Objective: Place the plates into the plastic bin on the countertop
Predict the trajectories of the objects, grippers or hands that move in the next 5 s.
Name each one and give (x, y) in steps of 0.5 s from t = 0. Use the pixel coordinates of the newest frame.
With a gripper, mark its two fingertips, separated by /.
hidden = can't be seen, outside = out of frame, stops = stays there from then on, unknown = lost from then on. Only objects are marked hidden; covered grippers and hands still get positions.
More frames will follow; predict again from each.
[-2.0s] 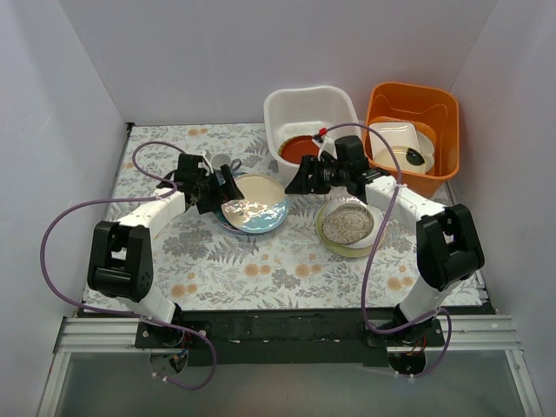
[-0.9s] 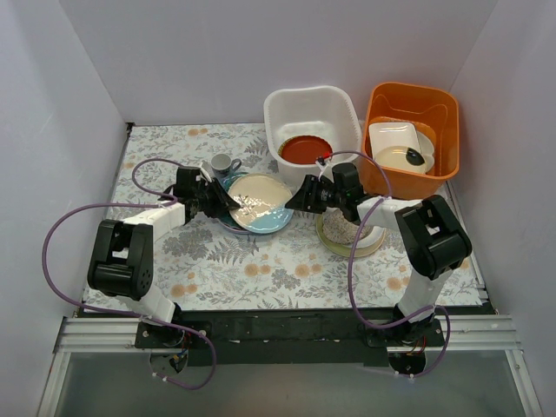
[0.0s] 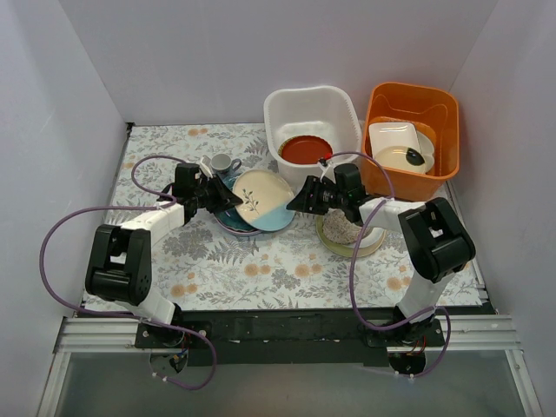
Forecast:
cream and light blue plate with leaf sprig: (264, 201) (263, 204) (263, 206) (270, 197) (277, 198) (279, 196) (277, 197) (276, 200) (275, 205) (276, 206) (275, 197)
robot's left gripper: (238, 203)/(240, 202) (238, 205)/(240, 203) (237, 205)/(240, 204) (243, 196)/(245, 195) (248, 198)/(250, 197) (250, 195)/(251, 194) (248, 198)/(250, 196) (246, 202)/(255, 195) (244, 203)/(257, 195) (229, 195)/(248, 184) (207, 200)/(231, 187)
robot's right gripper: (288, 206)/(297, 208) (291, 199)/(303, 202) (294, 195)/(307, 198) (295, 194)/(307, 197) (293, 193)/(301, 195) (295, 188)/(297, 189) (296, 190)/(297, 191) (294, 193)/(294, 193) (294, 196)/(295, 197) (294, 196)/(295, 197) (294, 192)/(295, 192)

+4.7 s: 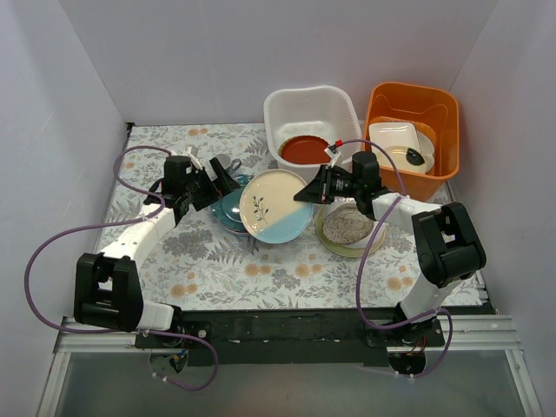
cream and light blue plate with leaf sprig: (276, 206) (274, 190) (272, 174) (276, 154) (285, 133) (298, 118) (307, 114) (307, 121) (302, 135) (301, 141) (304, 144)
robot's right gripper: (295, 196)/(295, 197) (294, 188)/(295, 189) (291, 163)/(292, 163) (293, 148)/(295, 149) (304, 125)/(305, 125) (316, 115)/(317, 116) (330, 110)/(331, 112) (327, 116)/(329, 117) (318, 132)/(320, 133) (316, 137)/(318, 138) (317, 138)/(321, 140)

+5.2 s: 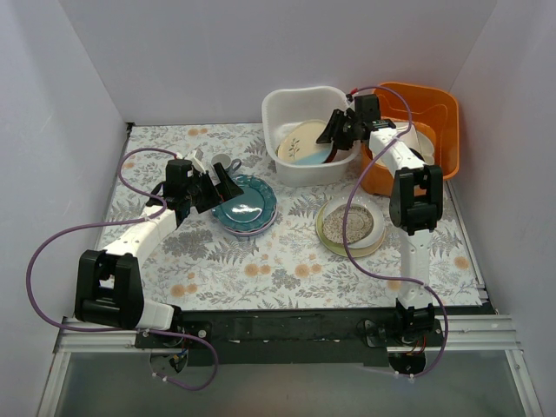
robot's left gripper: (220, 202)/(243, 191) (221, 201)/(243, 191) (221, 202)/(243, 191) (220, 202)/(242, 191) (209, 207)/(233, 194) (207, 213)/(230, 198) (212, 212)/(230, 200) (214, 210)/(231, 199) (215, 205)/(232, 194) (211, 207)/(230, 196) (212, 191)/(230, 180)
robot's right gripper: (317, 141)/(326, 145) (319, 140)/(331, 145) (332, 110)/(346, 115) (329, 109)/(343, 114) (313, 127)/(327, 129) (281, 183)/(291, 183) (272, 200)/(280, 200) (271, 205)/(277, 205) (270, 204)/(275, 203) stops

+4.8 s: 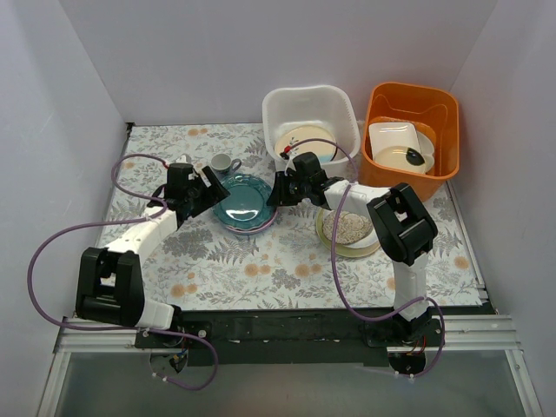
pink plate: (247, 206) (247, 206) (247, 206) (247, 206) (247, 206) (249, 207) (251, 206) (254, 205) stops
robot's left gripper: (209, 204)/(228, 192) (210, 198)/(228, 185) (202, 211)/(222, 197) (202, 214)/(222, 199) (207, 207)/(227, 193) (214, 205)/(231, 193) (221, 195)/(236, 185) (227, 200)/(228, 199) (226, 201)/(228, 200) (229, 199)/(230, 198) (228, 204)/(229, 203)
robot's right gripper: (267, 204)/(272, 203) (267, 204)/(271, 203) (267, 205)/(272, 205) (269, 206)/(278, 205) (266, 205)/(273, 204) (266, 205)/(273, 203) (268, 205)/(275, 203) (272, 203)/(280, 201) (272, 204)/(280, 203) (269, 205)/(286, 202) (267, 192)/(284, 190)

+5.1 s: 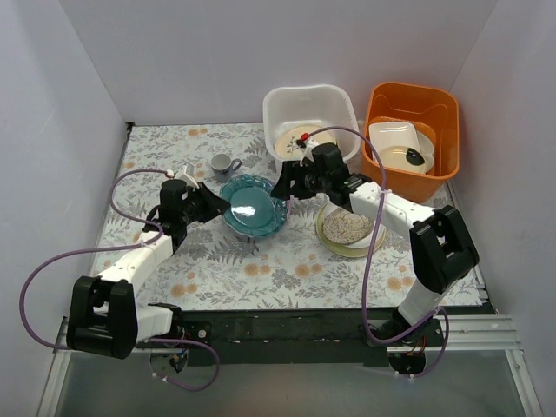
teal scalloped plate: (253, 205) (261, 202) (262, 201) (263, 201) (263, 208) (264, 213) (272, 204) (283, 181) (293, 153) (301, 132) (308, 120)
robot's left gripper: (227, 204)/(229, 203) (235, 198)/(236, 197) (235, 198)/(237, 197) (236, 199)/(237, 198) (230, 200)/(246, 191) (226, 197)/(244, 188) (223, 192)/(242, 183) (223, 195)/(242, 185) (224, 196)/(243, 186) stops
robot's right gripper: (272, 193)/(288, 191) (279, 195)/(290, 195) (281, 192)/(281, 192) (282, 193)/(282, 193) (283, 200)/(283, 200) (284, 202)/(284, 202) (291, 197)/(291, 197) (306, 173)/(306, 173) (316, 145)/(316, 145) (328, 124)/(328, 124) (332, 115)/(332, 115)

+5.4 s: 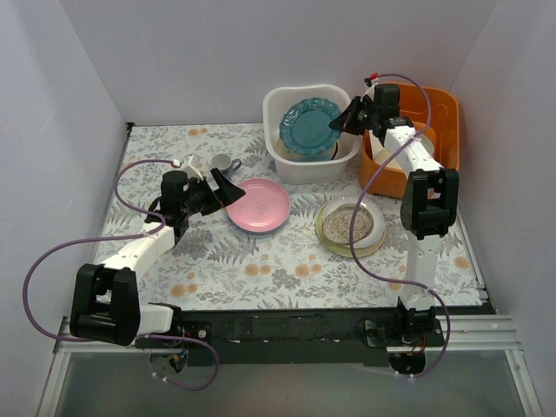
teal scalloped plate: (310, 127) (309, 133) (309, 137) (307, 141) stops
pink plate: (258, 205) (258, 205) (258, 205) (258, 205) (258, 205) (258, 205) (258, 205) (258, 205) (261, 208) (261, 201) (264, 189)
blue plate: (258, 208) (258, 208) (258, 208) (258, 208) (258, 208) (258, 208) (258, 208) (258, 210) (262, 222) stops
robot's left gripper: (225, 201)/(244, 191) (225, 201)/(245, 192) (225, 202)/(245, 192) (225, 202)/(245, 192) (225, 202)/(245, 193) (222, 206)/(242, 196) (224, 218)/(235, 211) (228, 216)/(233, 213) (230, 217)/(231, 216) (231, 208)/(232, 208) (235, 197)/(236, 197)
robot's right gripper: (333, 125)/(333, 125) (330, 131)/(330, 131) (330, 134)/(330, 134) (325, 128)/(337, 132) (325, 126)/(338, 130) (319, 112)/(333, 115) (303, 151)/(316, 152) (304, 153)/(317, 154) (304, 153)/(317, 154) (301, 161)/(315, 161) (290, 169)/(302, 169)

